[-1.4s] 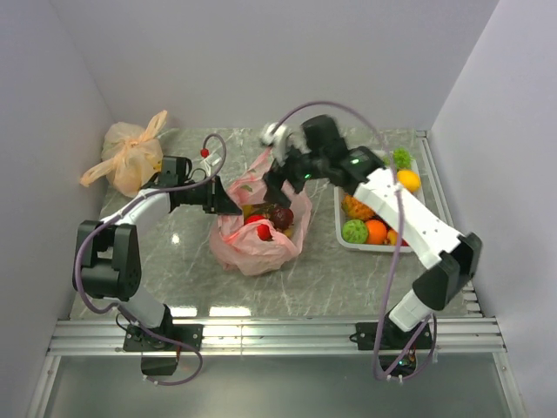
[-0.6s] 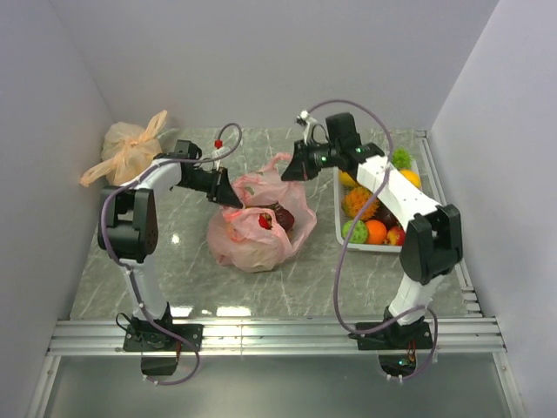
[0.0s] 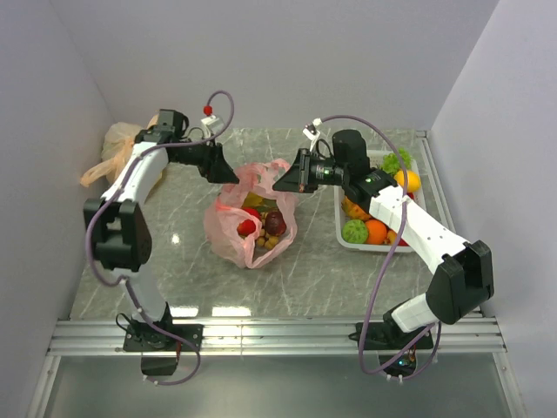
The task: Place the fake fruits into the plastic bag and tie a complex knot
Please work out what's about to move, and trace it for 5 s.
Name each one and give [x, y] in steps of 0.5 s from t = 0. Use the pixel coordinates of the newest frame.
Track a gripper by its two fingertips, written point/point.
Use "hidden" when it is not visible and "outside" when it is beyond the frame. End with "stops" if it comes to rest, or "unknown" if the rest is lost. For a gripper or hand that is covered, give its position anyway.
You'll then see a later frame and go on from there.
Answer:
pink plastic bag of fruit: [252, 215] [251, 218] [249, 221] [250, 224] [252, 227] [253, 228] [253, 227] [254, 225] [259, 226] stops
robot's left gripper: [233, 172]/[240, 180] [259, 151]/[263, 169] [272, 168]/[273, 175] [278, 190]/[278, 190] [277, 188]/[277, 188] [282, 196]/[282, 196] [282, 184]/[282, 184] [274, 169]/[274, 169] [262, 160]/[266, 163] [267, 186]/[270, 200] [290, 228]/[275, 259]
robot's right gripper: [273, 187]/[273, 187] [265, 197]/[265, 197] [263, 197]/[263, 197] [264, 201]/[275, 192] [300, 195]/[308, 165] [272, 207]/[269, 175] [262, 219]/[260, 204] [262, 208]/[262, 208] [274, 209]/[274, 209] [278, 219]/[278, 219] [277, 220]/[277, 220]

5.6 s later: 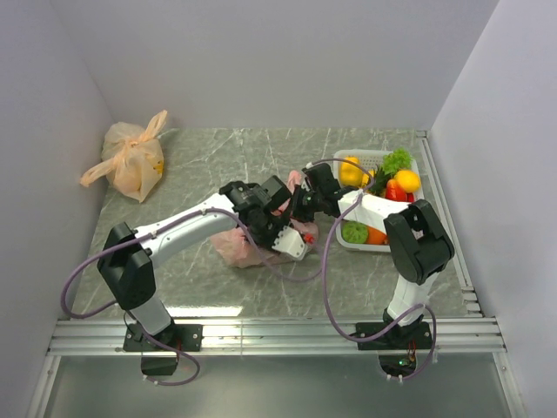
robot's left gripper: [269, 234]/[264, 244] [252, 188]/[252, 188] [248, 178]/[248, 178] [249, 179]/[249, 179] [248, 177]/[248, 177] [246, 180]/[247, 180] [243, 179]/[250, 187] [255, 177]/[260, 190] [247, 175]/[252, 193] [252, 171]/[257, 194] [258, 169]/[260, 188]
robot's right gripper: [281, 221]/[281, 221] [285, 216]/[285, 216] [278, 206]/[298, 205] [283, 176]/[302, 165] [252, 206]/[261, 193] [244, 209]/[250, 203] [249, 205]/[249, 205] [249, 208]/[249, 208] [255, 203]/[255, 203] [253, 203]/[253, 203] [252, 207]/[252, 207]

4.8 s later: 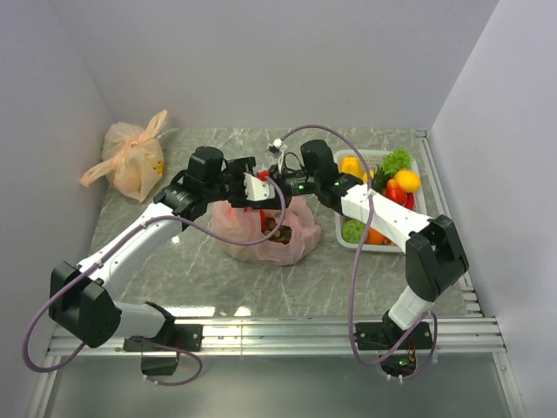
robot's left gripper: [255, 167]/[258, 190] [261, 186]/[261, 186] [254, 180]/[254, 180] [252, 176]/[252, 176] [247, 174]/[247, 174] [229, 168]/[235, 175] [215, 192]/[232, 211] [234, 198]/[253, 211] [232, 195]/[253, 208] [247, 200]/[247, 201] [243, 210]/[243, 210]
robot's right gripper: [252, 206]/[252, 206] [249, 207]/[253, 202] [248, 195]/[258, 180] [233, 201]/[238, 180] [226, 205]/[227, 202] [232, 209]/[232, 209] [231, 200]/[231, 200] [234, 194]/[234, 194] [233, 191]/[233, 191] [234, 194]/[234, 194] [269, 179]/[281, 173]

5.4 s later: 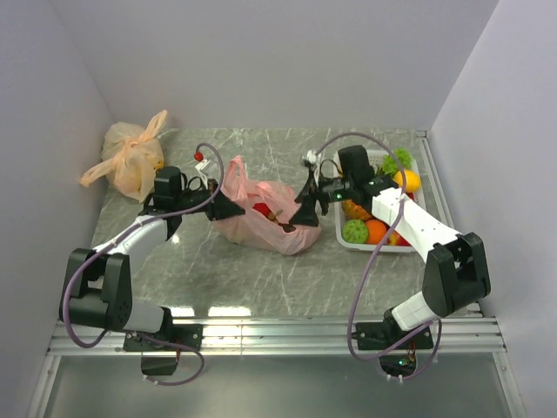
pink plastic bag of fruit: [265, 215] [265, 215] [270, 213] [270, 225] [270, 224] [270, 224] [270, 227] [271, 230] [272, 235] stops
robot's left gripper: [245, 211]/[245, 211] [245, 211]/[245, 211] [242, 218]/[242, 218] [239, 234]/[239, 234] [241, 221]/[241, 221] [250, 214]/[252, 222] [250, 207]/[254, 216] [257, 225]/[257, 225] [264, 223]/[264, 223] [271, 225]/[271, 225] [232, 192]/[236, 203]
robot's right gripper: [289, 220]/[294, 201] [290, 227]/[290, 217] [289, 197]/[289, 197] [276, 199]/[276, 199] [272, 202]/[272, 202] [272, 206]/[272, 206] [272, 209]/[272, 209] [275, 211]/[275, 211] [276, 230]/[274, 217] [268, 217]/[268, 215] [272, 218]/[272, 218]

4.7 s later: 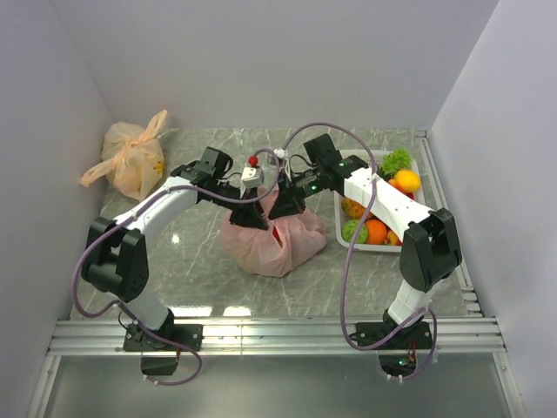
pink plastic bag of fruit: [272, 238] [273, 236] [273, 237] [273, 236] [273, 236] [272, 233] [276, 236] [274, 225] [275, 220] [278, 219] [280, 217]
robot's left gripper: [268, 223]/[268, 227] [229, 180]/[237, 188] [243, 177]/[250, 174] [248, 179]/[250, 177] [249, 181]/[249, 181] [268, 219]/[268, 219] [273, 222]/[273, 222] [270, 200]/[270, 200] [278, 207]/[278, 207] [284, 195]/[284, 195] [284, 191]/[284, 191]
robot's right gripper: [269, 216]/[269, 216] [272, 218]/[272, 218] [270, 219]/[270, 219] [272, 218]/[272, 218] [272, 217]/[272, 217] [270, 207]/[270, 207] [275, 211]/[275, 211] [268, 187]/[268, 187] [267, 188]/[267, 188] [271, 187]/[271, 187] [274, 186]/[282, 185]

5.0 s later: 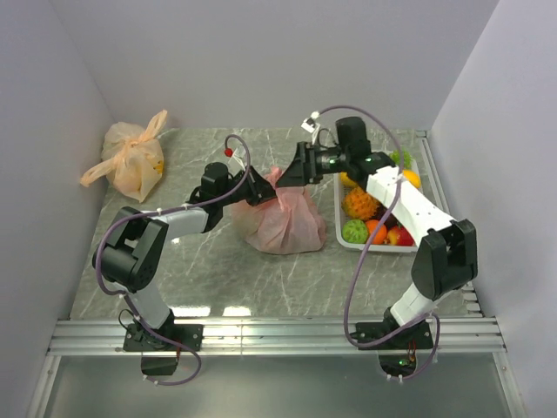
pink plastic bag of fruit: [280, 217] [281, 218] [279, 227] [265, 229] [266, 232] [267, 232] stops
robot's left gripper: [284, 192]/[284, 192] [285, 196]/[285, 196] [288, 201]/[288, 201] [280, 206]/[280, 206] [278, 213]/[278, 213] [278, 214]/[278, 214] [278, 214]/[278, 214] [284, 211]/[284, 211] [291, 212]/[291, 212] [296, 204]/[296, 204] [297, 204]/[297, 204]
robot's right gripper: [277, 184]/[285, 183] [291, 178]/[298, 179] [276, 216]/[284, 222] [255, 207]/[261, 215] [281, 217]/[290, 219] [296, 205]/[299, 205] [293, 195]/[301, 195] [275, 213]/[283, 214] [263, 206]/[269, 209] [266, 212]/[271, 215] [269, 208]/[280, 205]

